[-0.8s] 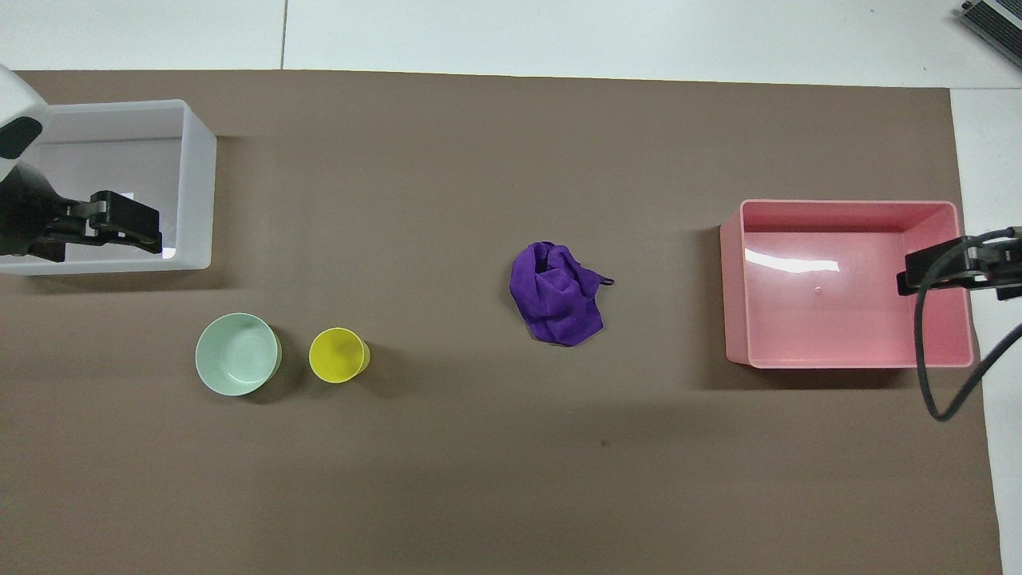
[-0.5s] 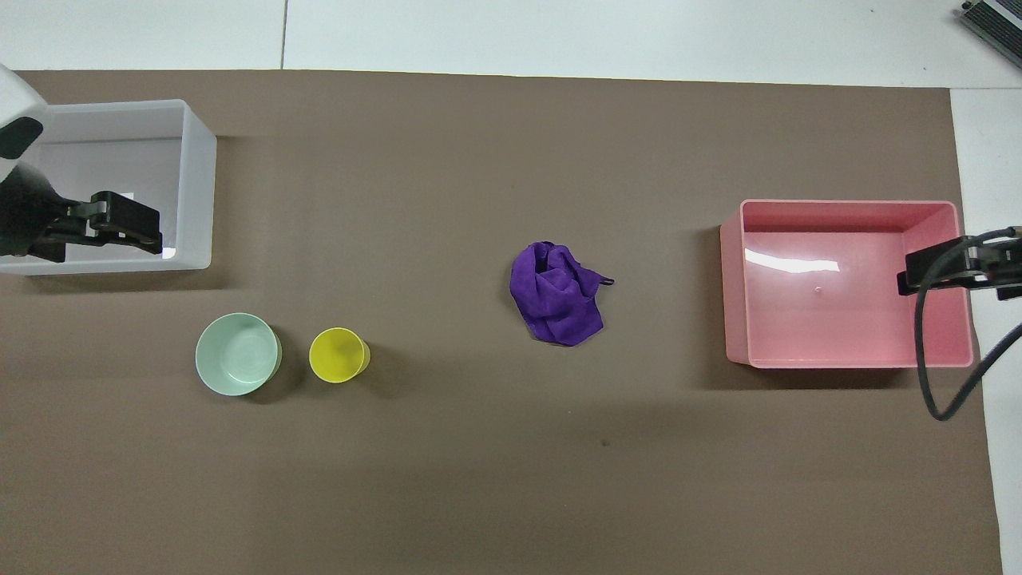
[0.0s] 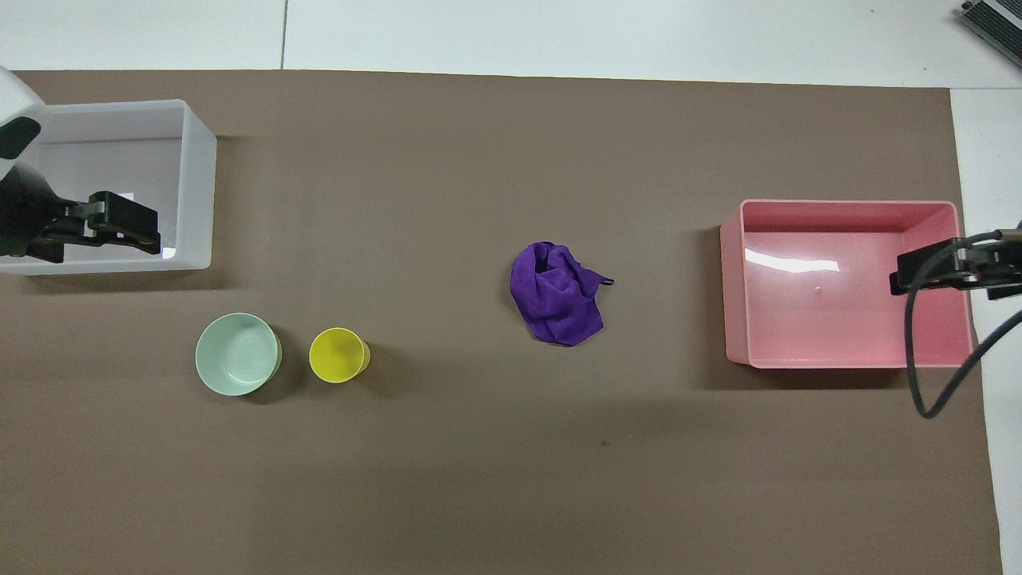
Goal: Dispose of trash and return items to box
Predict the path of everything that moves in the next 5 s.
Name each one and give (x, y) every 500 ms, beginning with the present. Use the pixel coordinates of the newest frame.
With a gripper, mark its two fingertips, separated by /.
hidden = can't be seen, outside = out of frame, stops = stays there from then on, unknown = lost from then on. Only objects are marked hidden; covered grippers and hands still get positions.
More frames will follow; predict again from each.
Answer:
mint green bowl: (238, 353) (238, 353) (238, 353) (238, 353) (214, 345) (131, 307) (54, 218) (72, 184) (109, 187) stops
crumpled purple cloth: (557, 294) (557, 294) (557, 294) (557, 294) (562, 293) (584, 279) (670, 236) (793, 225) (871, 262) (830, 299) (818, 303)
robot's left gripper: (152, 242)/(61, 251) (136, 281)/(53, 295) (199, 331)/(134, 342) (239, 359)/(188, 367) (215, 368)/(208, 369) (102, 322)/(101, 323) outside (43, 194)/(42, 194) (75, 207)/(56, 213) (77, 190)/(19, 206) (195, 254)/(131, 259)
robot's right gripper: (986, 289)/(895, 284) (852, 262)/(774, 261) (668, 254)/(603, 254) (599, 264)/(541, 265) (567, 289)/(543, 289) (591, 271)/(583, 270) (668, 231)/(660, 230) (802, 211)/(793, 211) (879, 255)/(870, 255) (833, 292)/(819, 292) (864, 281)/(807, 279)

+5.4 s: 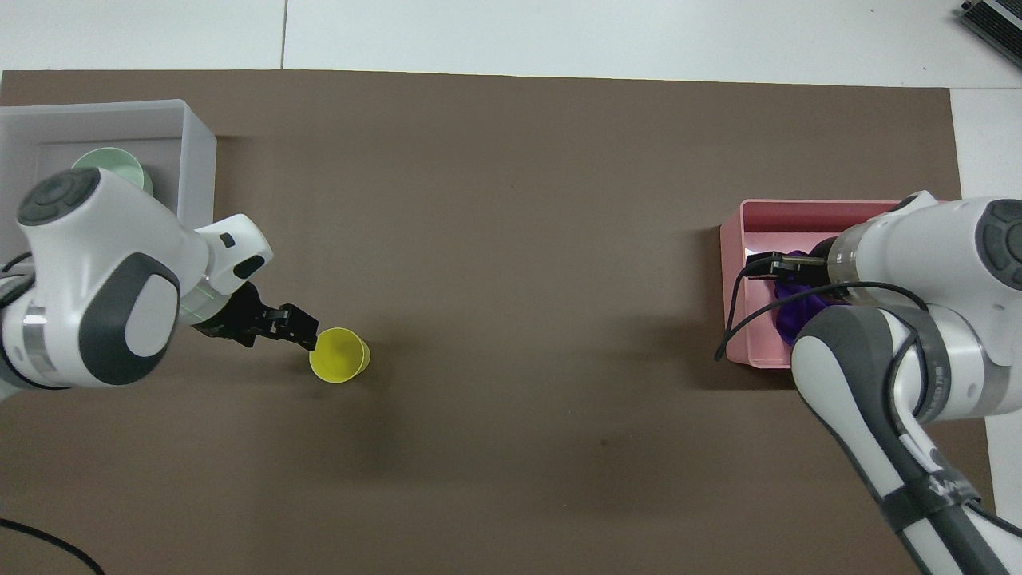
yellow cup: (338, 355) (338, 355) (316, 342) (208, 281) (43, 212) (88, 186) stops
robot's left gripper: (305, 337)/(248, 335) (333, 357)/(285, 355) (314, 353)/(310, 353) (192, 284)/(190, 284) outside (69, 201)/(67, 202) (81, 194)/(53, 210) (69, 174)/(7, 204) (146, 208)/(65, 222) (148, 278)/(57, 284) (126, 288)/(32, 288)
robot's right gripper: (816, 281)/(753, 272) (876, 277)/(798, 265) (990, 294)/(896, 286) (991, 299)/(898, 292) (988, 299)/(894, 292) (992, 300)/(898, 292) stops

